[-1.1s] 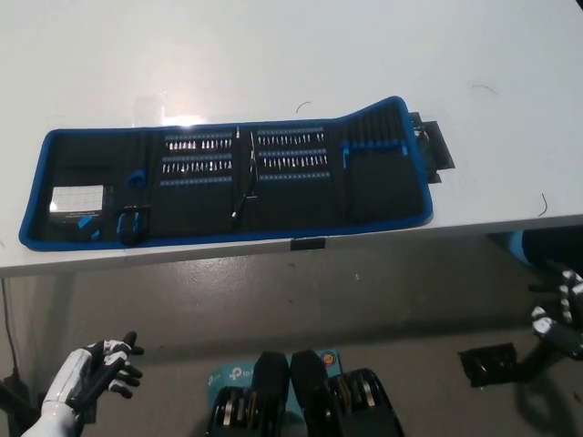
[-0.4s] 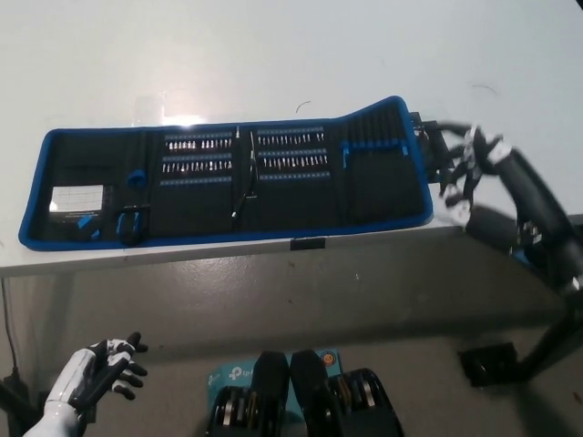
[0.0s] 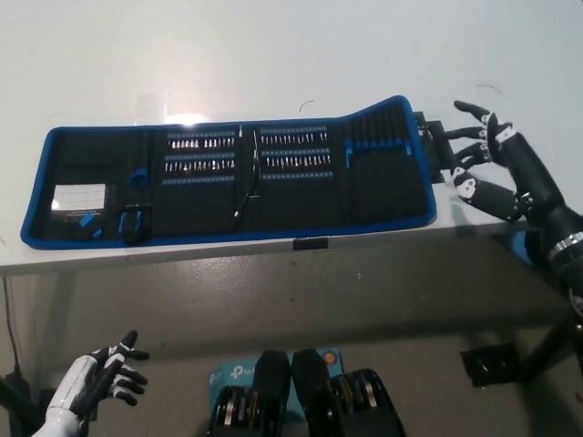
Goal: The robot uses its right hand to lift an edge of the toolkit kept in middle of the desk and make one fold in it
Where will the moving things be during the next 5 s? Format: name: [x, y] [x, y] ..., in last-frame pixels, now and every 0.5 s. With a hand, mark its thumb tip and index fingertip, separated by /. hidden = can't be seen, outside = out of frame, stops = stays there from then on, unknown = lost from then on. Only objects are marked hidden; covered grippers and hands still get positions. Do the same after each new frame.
black toolkit case with blue trim: [231, 180] [231, 180] [231, 180] [225, 181] [204, 184] [191, 185] [181, 185] [166, 183] [161, 184] stops
left robot hand: [134, 332]/[148, 356] [133, 330]/[148, 355] [113, 319]/[148, 352] [111, 319]/[146, 352] [112, 316]/[146, 351] [115, 316]/[149, 351] [120, 315]/[153, 351] [125, 314]/[157, 351] [133, 307]/[163, 343] [138, 307]/[168, 344] [138, 310]/[168, 348]
right robot hand: [456, 169]/[455, 104] [424, 196]/[427, 126] [411, 194]/[423, 134] [396, 186]/[414, 136] [382, 186]/[386, 154] [366, 190]/[358, 181] [324, 192]/[315, 194] [267, 192]/[258, 198] [249, 241]/[241, 252] [243, 250]/[234, 261] [235, 255]/[222, 235]

